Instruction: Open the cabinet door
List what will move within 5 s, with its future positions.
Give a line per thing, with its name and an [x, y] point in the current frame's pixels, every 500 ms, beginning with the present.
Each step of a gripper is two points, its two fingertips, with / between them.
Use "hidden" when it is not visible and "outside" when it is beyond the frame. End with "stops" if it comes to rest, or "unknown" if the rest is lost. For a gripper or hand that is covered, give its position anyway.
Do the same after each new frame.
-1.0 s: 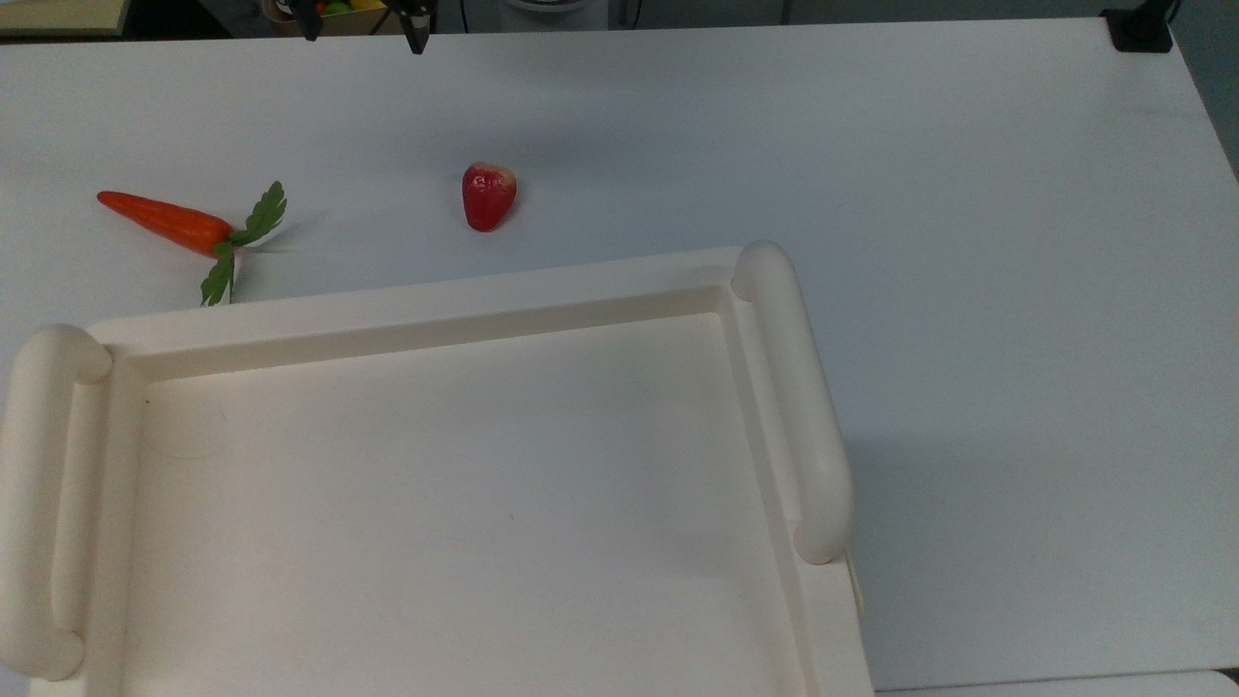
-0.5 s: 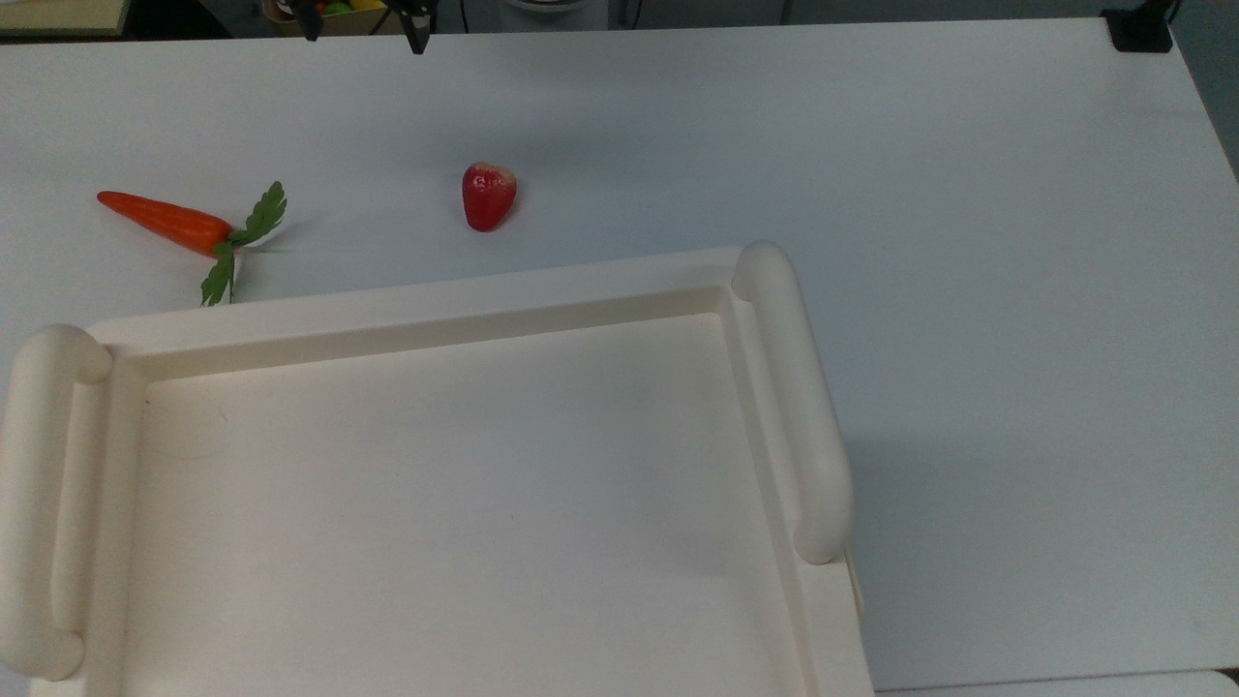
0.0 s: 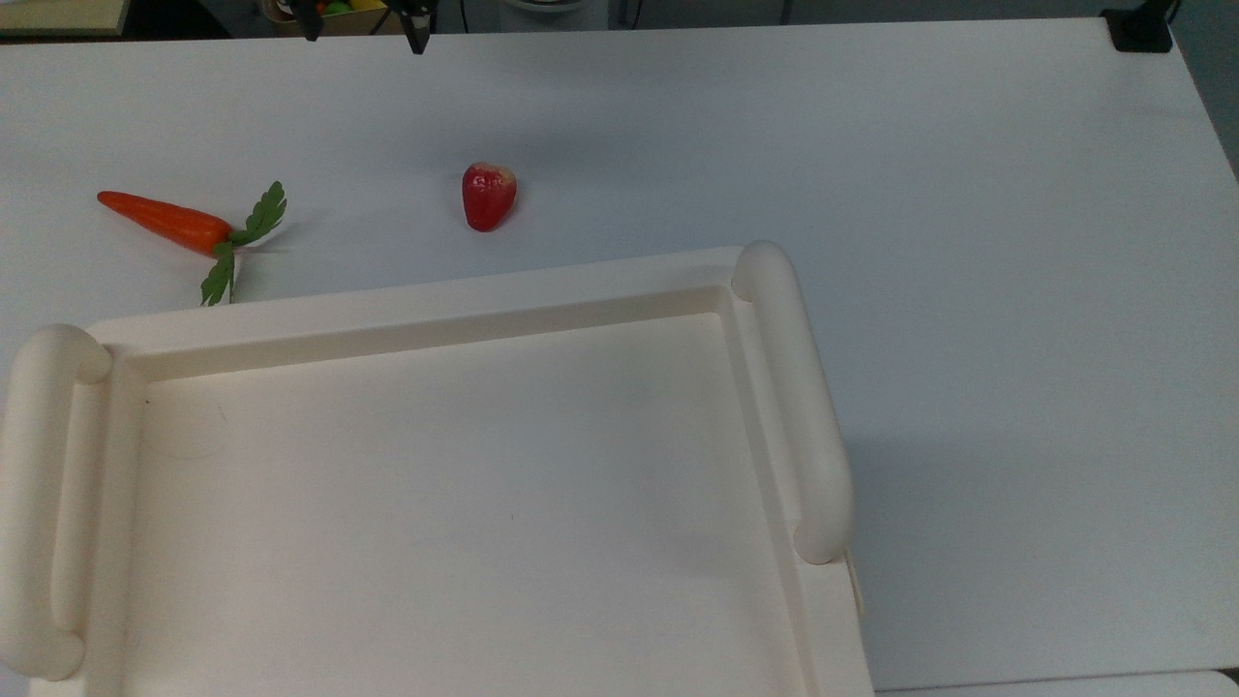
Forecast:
cream cabinet door: hidden hidden hidden hidden hidden hidden hidden hidden hidden [465, 333] [451, 311]
gripper: [325, 40]/[421, 51] [325, 40]/[422, 51] [349, 68]/[446, 71] [407, 177]/[518, 168] [493, 282]/[614, 269] [527, 315]/[652, 299] [583, 347]/[693, 333] [620, 373]/[669, 367] [637, 366]/[664, 363] [615, 297]/[641, 294] [522, 198]/[566, 194]

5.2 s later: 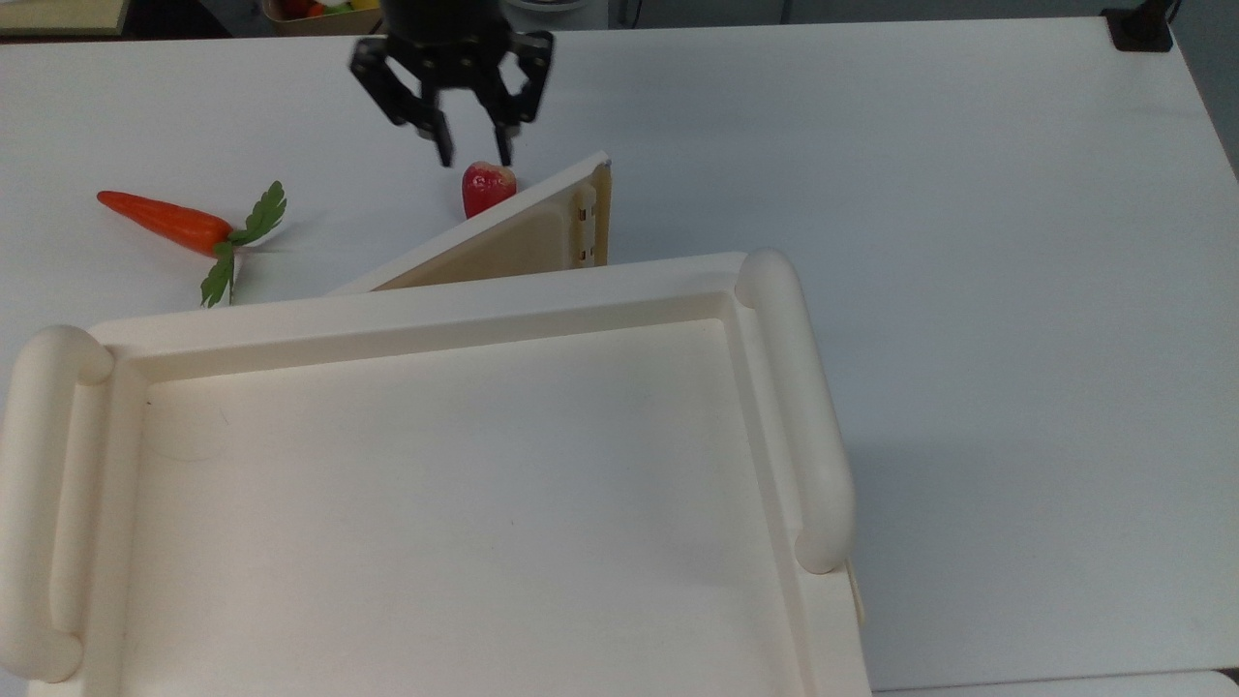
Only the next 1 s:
cream cabinet door: [445, 302] [432, 289] [421, 279]
gripper: [462, 166]/[515, 164] [319, 76]/[425, 88] [270, 50]/[374, 68]

